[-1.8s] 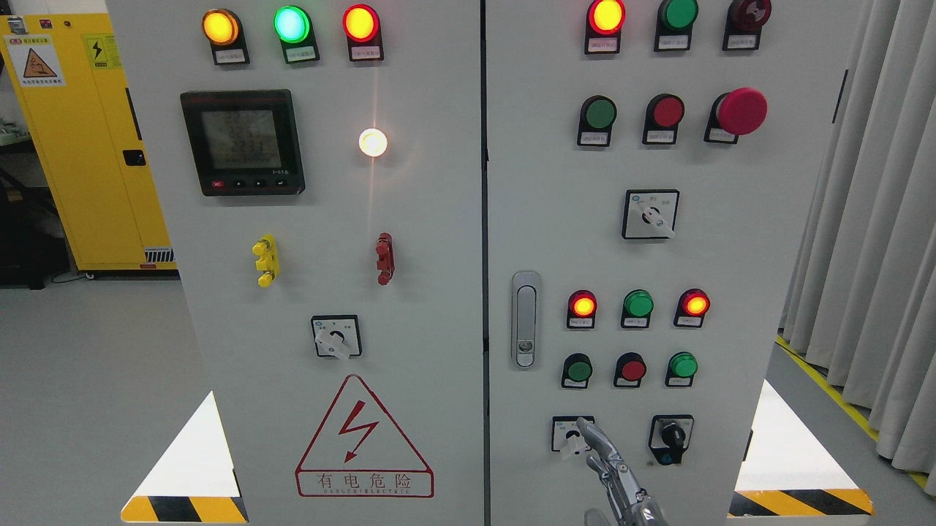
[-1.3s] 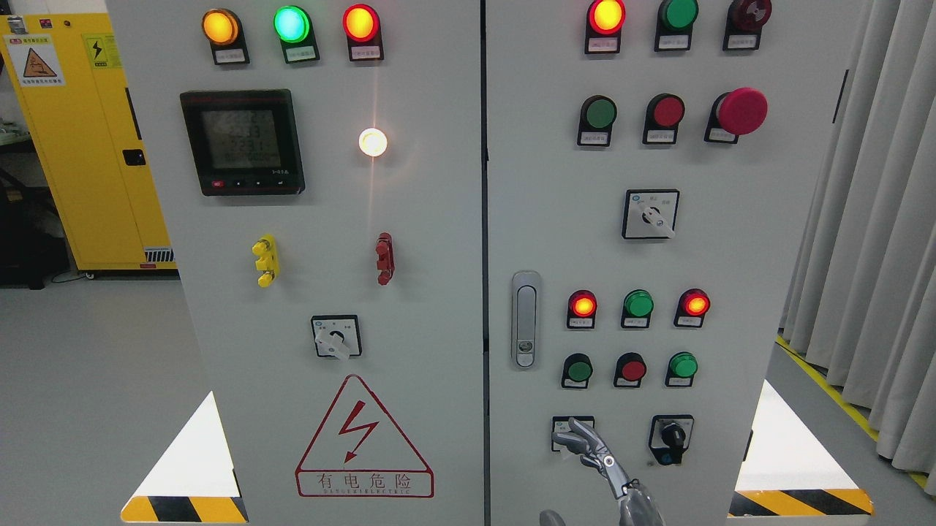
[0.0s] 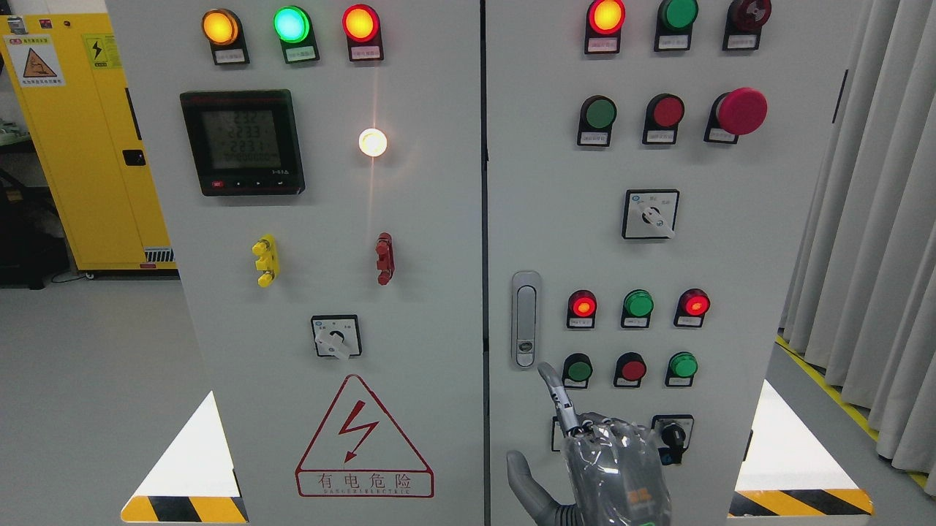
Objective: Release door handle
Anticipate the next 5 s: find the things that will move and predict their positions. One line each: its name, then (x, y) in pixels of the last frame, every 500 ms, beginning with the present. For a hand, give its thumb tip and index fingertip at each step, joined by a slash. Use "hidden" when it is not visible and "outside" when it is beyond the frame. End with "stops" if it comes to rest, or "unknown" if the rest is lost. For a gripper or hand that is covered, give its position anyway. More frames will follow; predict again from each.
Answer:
grey robot hand: (513, 454)/(543, 367) (506, 440)/(529, 356) (502, 430)/(523, 350) (502, 424)/(523, 346) (504, 422)/(524, 344) (505, 423)/(524, 343) (504, 424)/(524, 343) (503, 426)/(524, 344) stops

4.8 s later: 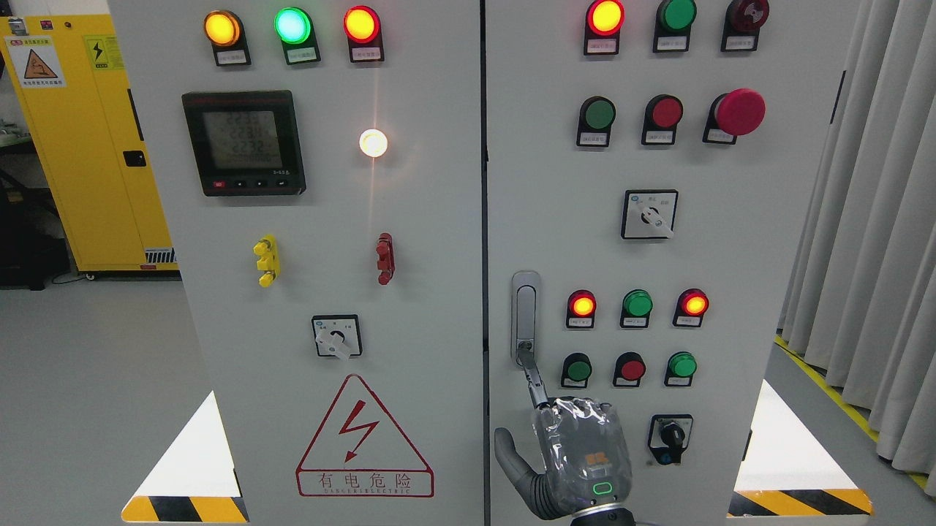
grey robot hand: (500, 431)/(524, 346) (500, 431)/(524, 346) (500, 433)/(524, 346) (499, 435)/(524, 347) (499, 438)/(523, 349) (499, 439)/(522, 352) (499, 437)/(522, 352) (500, 434)/(523, 351) (501, 430)/(525, 349) (503, 429)/(527, 355) (512, 441)/(532, 396)

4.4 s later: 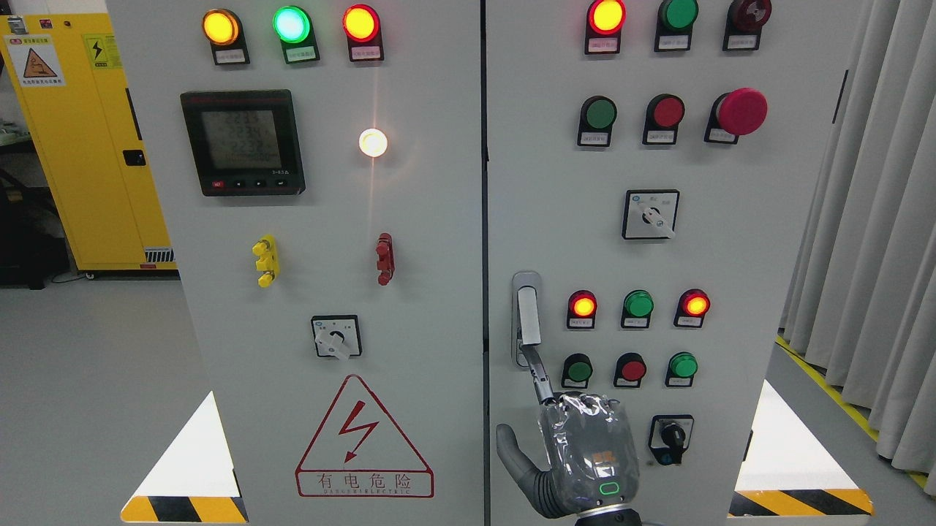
grey robot hand: (502, 427)/(526, 348) (511, 438)/(531, 389) (522, 434)/(538, 422) (511, 416)/(549, 439) (493, 399)/(551, 426) (490, 375)/(550, 396) (496, 361)/(551, 381) (503, 350)/(553, 370) (509, 341)/(556, 362) stops

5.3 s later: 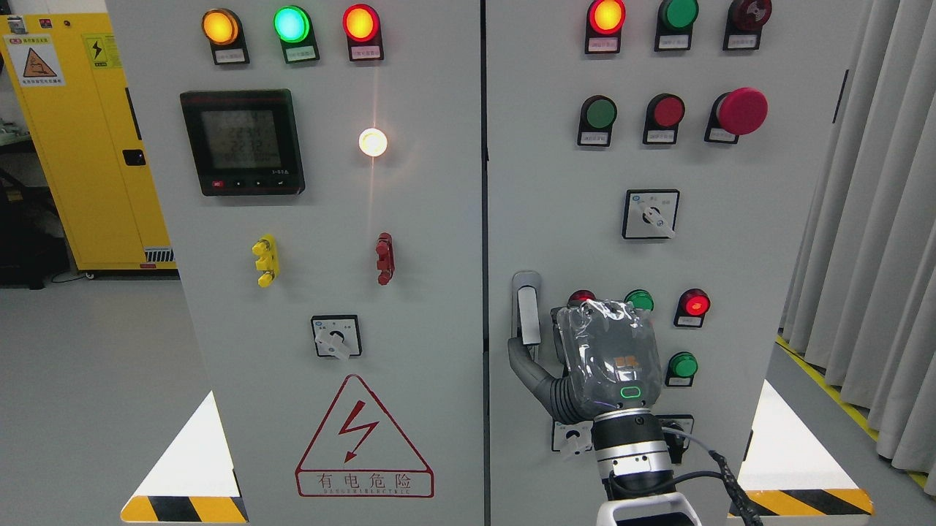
grey robot hand: (515, 340)/(560, 361) (517, 339)/(561, 362) (519, 337)/(562, 362) (522, 334)/(564, 362) (527, 332)/(567, 361) (530, 331)/(569, 360) (534, 328)/(572, 359) (538, 326)/(575, 358) (543, 324)/(579, 356) stops

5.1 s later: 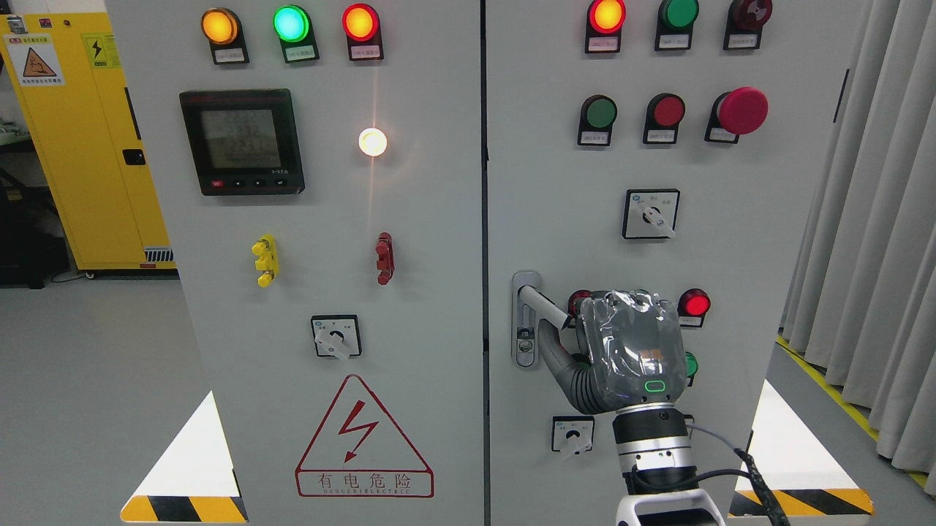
grey robot hand: (544, 321)/(584, 354) (546, 320)/(585, 352) (545, 319)/(585, 350) (544, 319)/(586, 351) (548, 320)/(590, 348) (551, 319)/(594, 345) (553, 320)/(597, 348) (557, 359)/(601, 387) (592, 401)/(628, 404) (648, 405)/(673, 365) (677, 399)/(722, 311)

